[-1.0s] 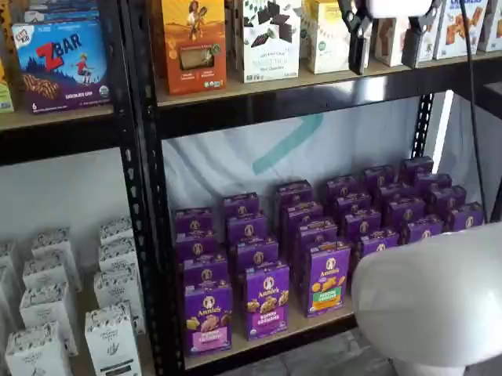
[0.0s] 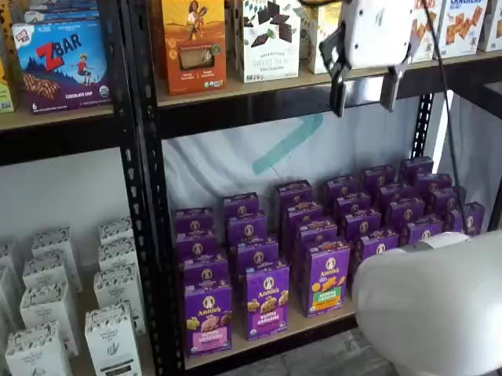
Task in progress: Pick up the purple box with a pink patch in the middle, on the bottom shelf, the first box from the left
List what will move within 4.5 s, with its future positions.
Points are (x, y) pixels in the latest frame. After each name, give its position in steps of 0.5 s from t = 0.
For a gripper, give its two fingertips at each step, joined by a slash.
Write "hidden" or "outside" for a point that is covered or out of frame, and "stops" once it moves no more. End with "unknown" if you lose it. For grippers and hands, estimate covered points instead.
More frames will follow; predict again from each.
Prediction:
white gripper with black fingers: (338, 116)/(388, 110) (317, 173)/(363, 169) (301, 214)/(345, 207) (290, 247)/(333, 238) (280, 275)/(320, 264) (266, 296)/(304, 286) (255, 307)/(292, 296) (246, 310)/(281, 299) (236, 306)/(270, 296) (227, 300)/(260, 291)

